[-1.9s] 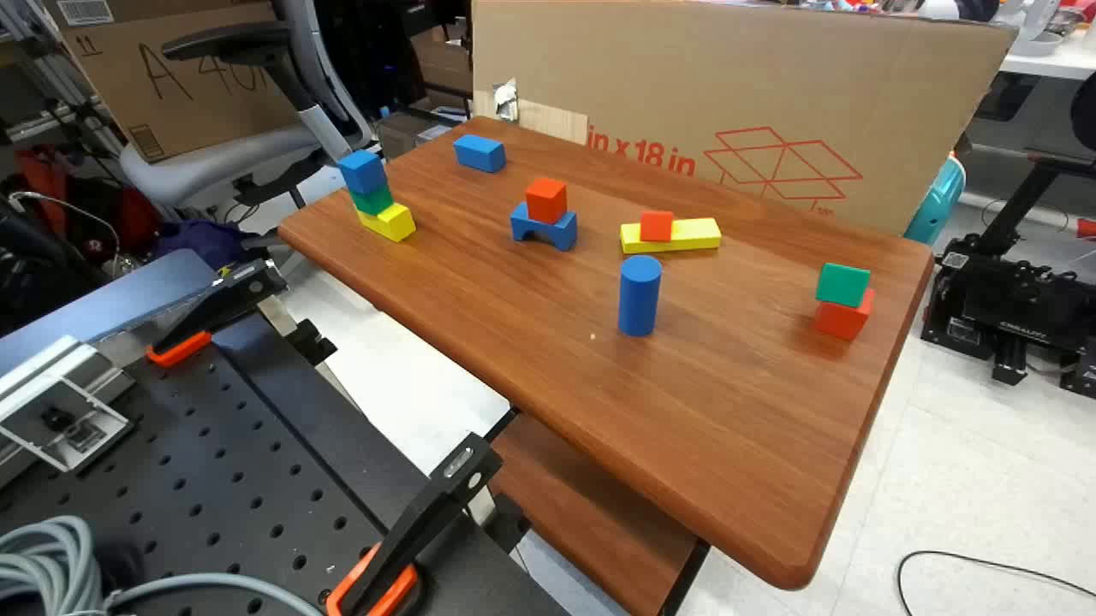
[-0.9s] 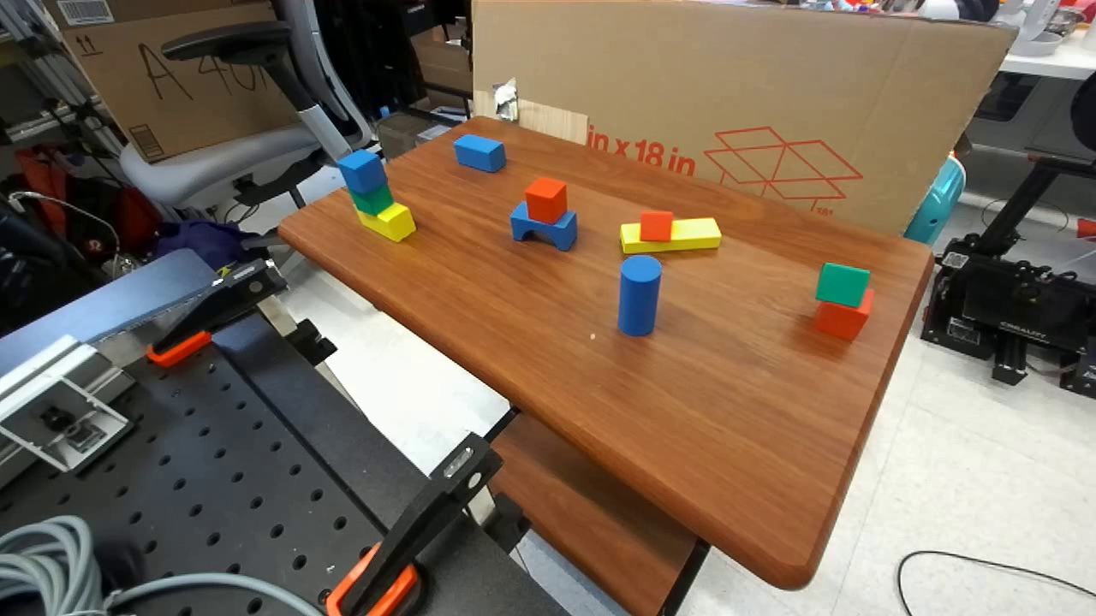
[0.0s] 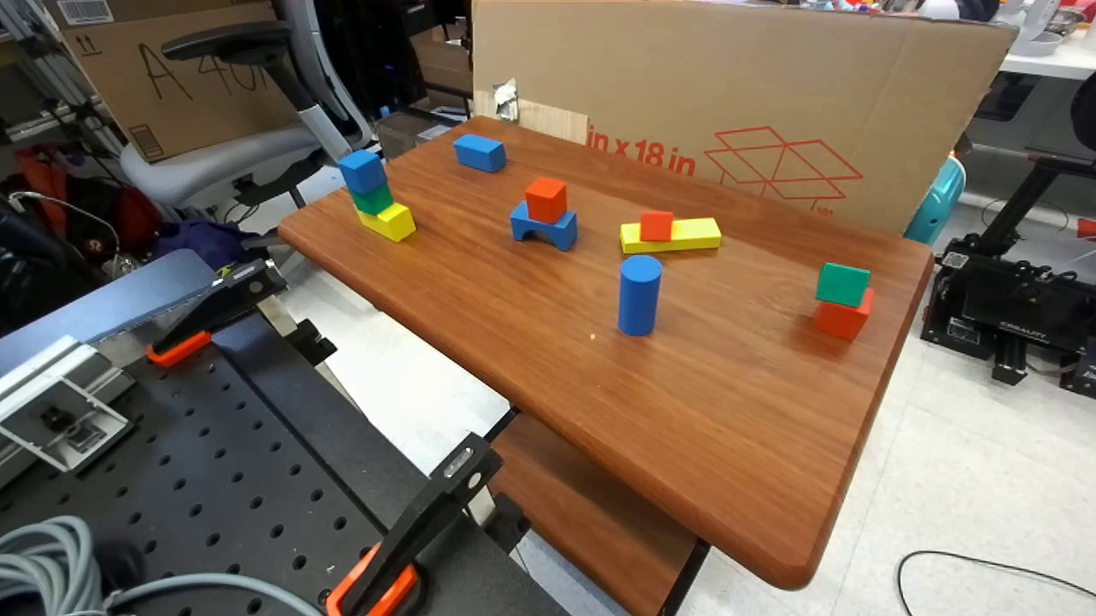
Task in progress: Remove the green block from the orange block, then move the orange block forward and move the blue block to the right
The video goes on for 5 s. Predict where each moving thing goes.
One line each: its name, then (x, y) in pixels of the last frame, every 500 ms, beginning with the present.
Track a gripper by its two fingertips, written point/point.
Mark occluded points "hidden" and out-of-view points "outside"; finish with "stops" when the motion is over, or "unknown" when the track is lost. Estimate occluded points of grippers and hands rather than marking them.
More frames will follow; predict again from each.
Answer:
green block: (843, 286) (843, 286) (843, 286) (843, 286) (843, 286) (843, 286) (843, 286) (846, 286) (859, 278) (847, 215) (802, 196)
gripper: outside outside outside/(881, 57) (999, 185)/(830, 151) (979, 239)/(824, 204) (954, 283)/(808, 247) (939, 305)/(798, 272) (902, 297)/(824, 280) (887, 292)/(838, 281) (880, 206)/(832, 200) (822, 197)/(781, 191)

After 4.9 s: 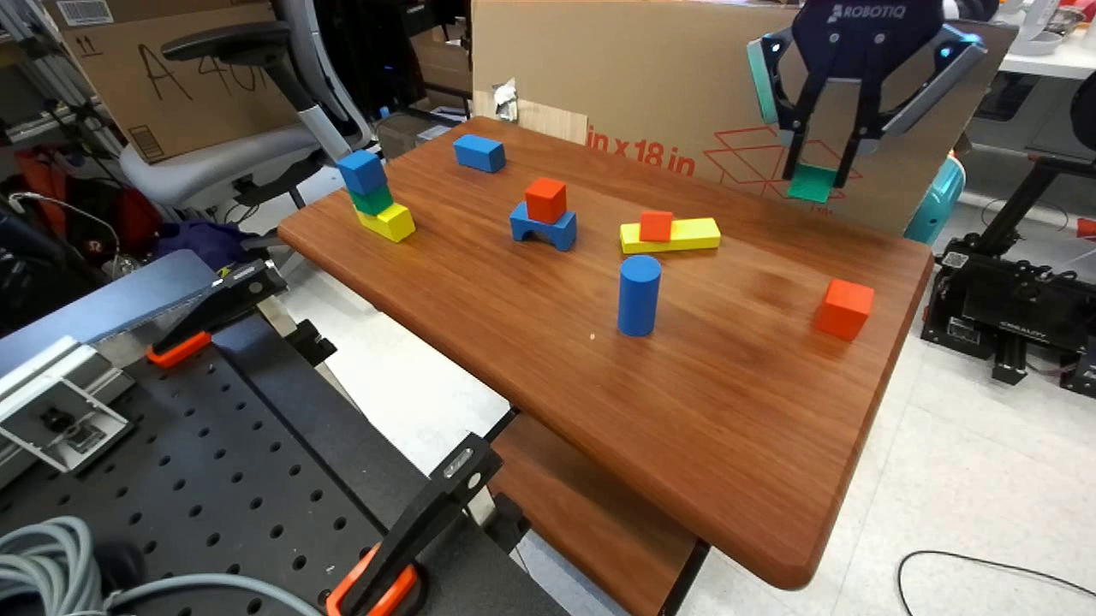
green block: (812, 183) (775, 233) stops
orange cube: (843, 310) (843, 310) (843, 310) (843, 310) (843, 310) (843, 310) (843, 310) (836, 306) (830, 299) (824, 283) (791, 290)
gripper: (837, 186)/(794, 180) (790, 243)/(754, 235) (808, 244)/(751, 231) (911, 133)/(787, 117) (1024, 110)/(858, 88) (995, 259)/(836, 214) (906, 313)/(776, 269) (867, 319)/(766, 284) (852, 298)/(809, 285) (861, 281)/(817, 268) (820, 291)/(777, 277)

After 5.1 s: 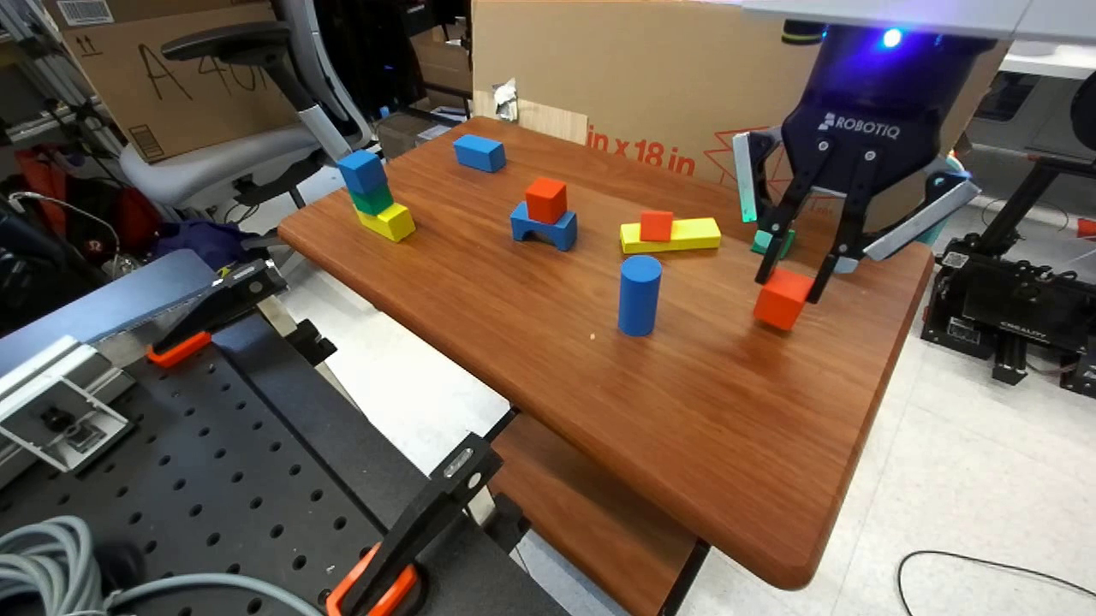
orange cube: (783, 298) (742, 314) stops
blue cylinder: (639, 294) (639, 294) (639, 294) (639, 294) (639, 294) (639, 294) (639, 294) (639, 294) (632, 292) (624, 288) (655, 274)
gripper: (812, 300)/(769, 285) (769, 317)/(729, 302) (792, 324)/(719, 297) (904, 252)/(768, 220) (930, 213)/(773, 184) (834, 247)/(692, 215) (750, 276)/(625, 243) (699, 291)/(584, 259) (674, 294)/(578, 269) (638, 296)/(601, 286) (667, 278)/(627, 269)

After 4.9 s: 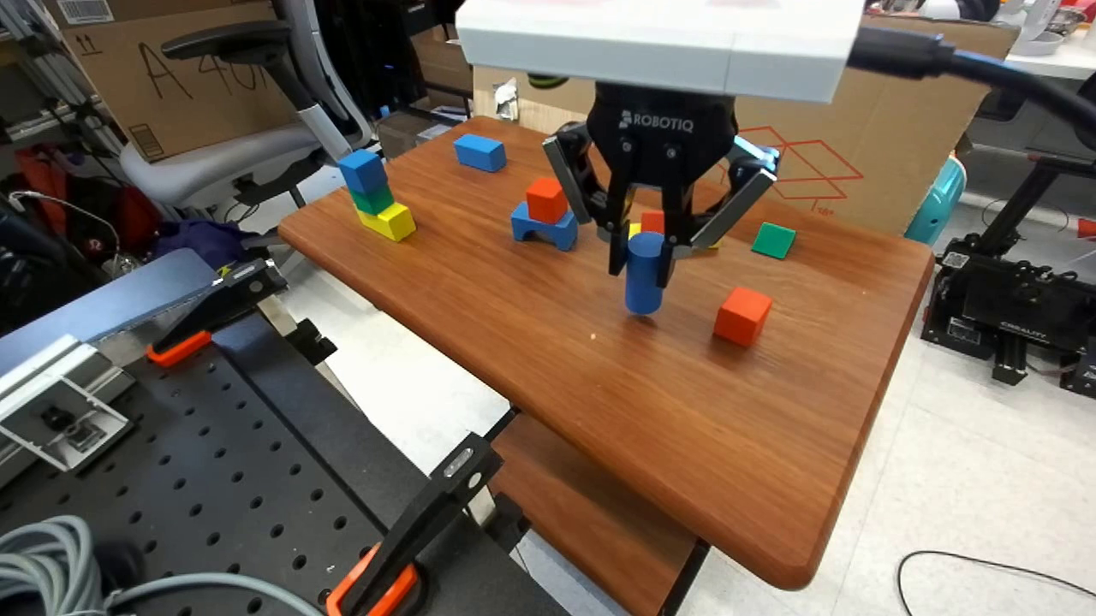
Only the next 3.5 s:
blue cylinder: (646, 274) (716, 272) (759, 315) (800, 362) (834, 401) (822, 396) (810, 391) (803, 388)
gripper: (660, 281)/(620, 272) (734, 282)/(685, 269) (800, 334)/(743, 315) (822, 385)/(768, 361) (866, 425)/(809, 398) (856, 416)/(800, 390) (853, 411)/(766, 371) (1000, 270)/(801, 217)

